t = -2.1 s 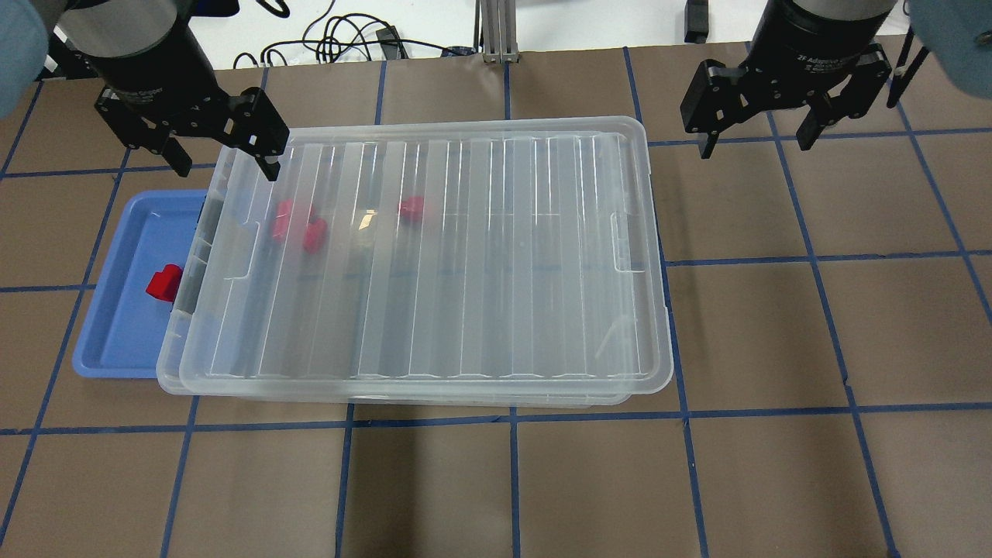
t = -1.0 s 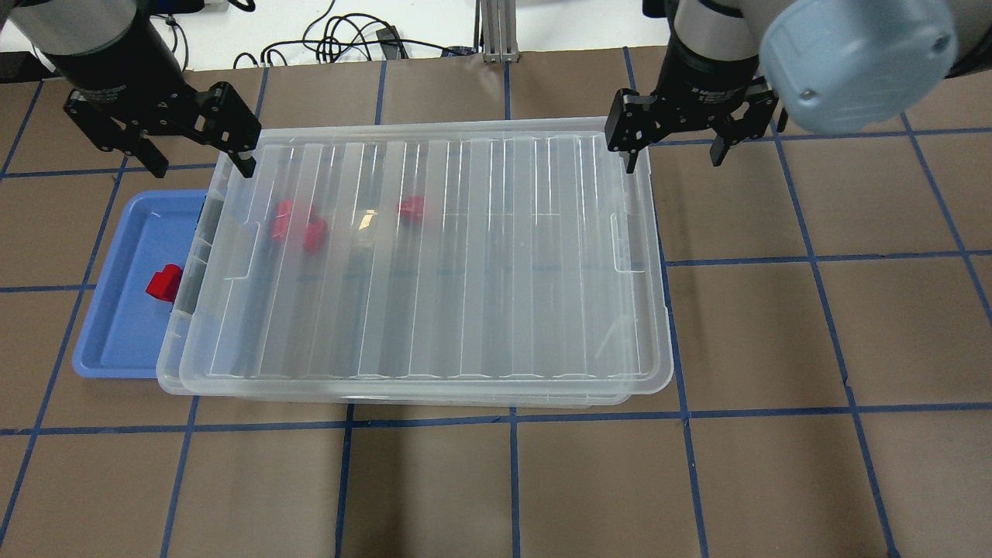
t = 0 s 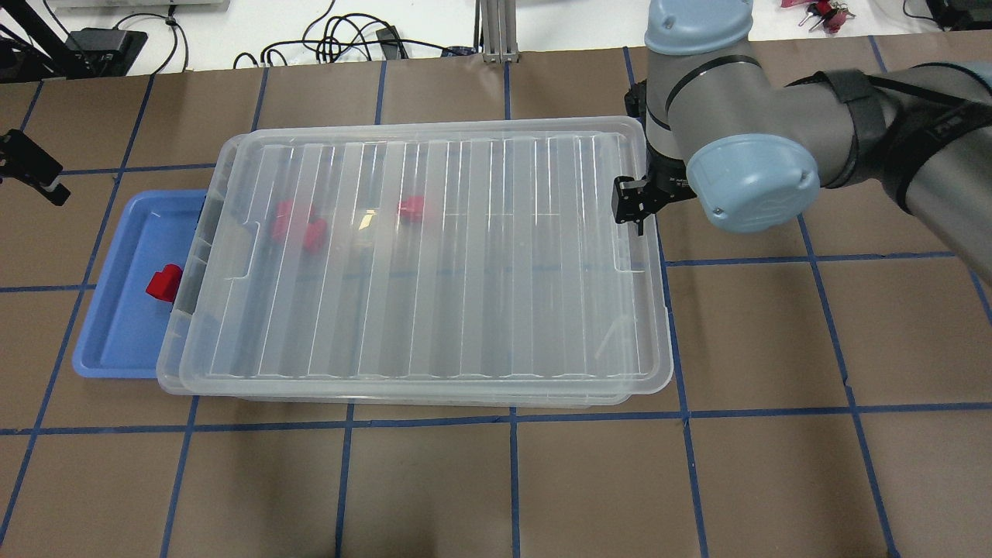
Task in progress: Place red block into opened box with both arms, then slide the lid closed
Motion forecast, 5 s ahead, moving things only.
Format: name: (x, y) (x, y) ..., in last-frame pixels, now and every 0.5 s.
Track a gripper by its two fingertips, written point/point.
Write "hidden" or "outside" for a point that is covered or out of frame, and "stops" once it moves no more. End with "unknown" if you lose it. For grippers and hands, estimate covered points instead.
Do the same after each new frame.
clear plastic lid: (431, 256) (460, 256) (493, 255) (530, 254) (558, 254) (574, 254) stops
red block: (164, 284) (164, 284) (164, 284) (164, 284) (164, 284) (164, 284) (164, 284) (158, 278) (151, 272) (115, 184) (184, 155)
robot's left gripper: outside/(62, 199) (26, 219)/(80, 226) (71, 237)/(121, 239) (100, 251)/(149, 252) (132, 258)/(178, 257) (147, 269)/(192, 268) (150, 274)/(195, 273) (157, 286)/(178, 286) (137, 261)/(155, 261) (99, 179)/(120, 178) (180, 158)/(203, 154)
robot's right gripper: (642, 226)/(710, 213) (664, 227)/(733, 212) (705, 218)/(777, 202) (742, 212)/(815, 195) (775, 209)/(851, 194) (791, 209)/(868, 195) (785, 199)/(863, 186) (758, 154)/(841, 150) (719, 141)/(806, 140) stops

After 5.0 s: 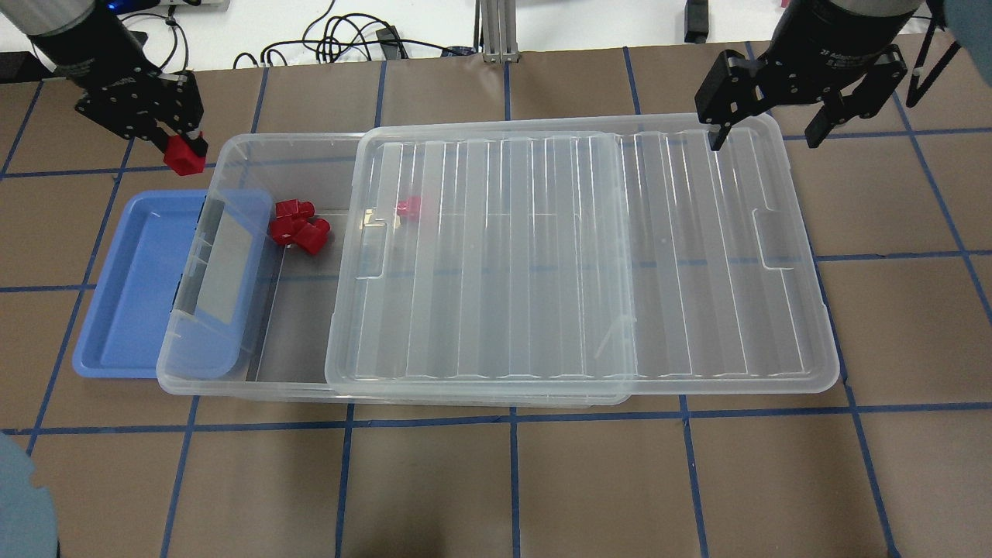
red block: (184, 155) (251, 207) (273, 233) (288, 257) (300, 277) (305, 291) (307, 296) stops
robot's left gripper: (180, 158)/(203, 154) (248, 211)/(271, 206) (272, 243)/(294, 239) (286, 265)/(307, 262) (294, 279)/(314, 275) (300, 295)/(320, 292) (301, 299)/(320, 296) (282, 295)/(328, 287) (255, 262)/(311, 252) (201, 190)/(269, 177) (185, 174)/(266, 167)
robot's right gripper: (716, 142)/(805, 140) (718, 142)/(808, 140) (719, 141)/(809, 140) (720, 139)/(810, 137) (720, 140)/(810, 138) (720, 141)/(810, 139) (720, 143)/(810, 141) (723, 146)/(812, 144) (813, 149)/(906, 139) (866, 208)/(948, 197) (834, 251)/(907, 242)

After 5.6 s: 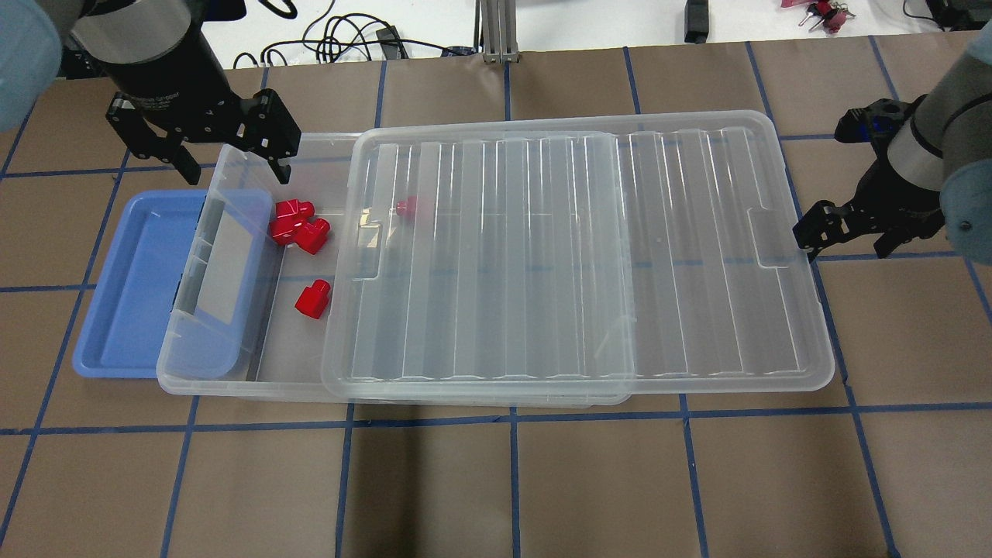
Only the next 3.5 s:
clear plastic lid: (570, 254) (533, 253) (482, 255) (453, 256) (448, 256) stops
robot's right gripper: (808, 255)/(878, 250) (768, 247)/(834, 246) (709, 238)/(775, 237) (673, 234)/(737, 234) (677, 213)/(744, 212) (674, 147)/(756, 150) (659, 129)/(747, 133) (658, 131)/(745, 134)

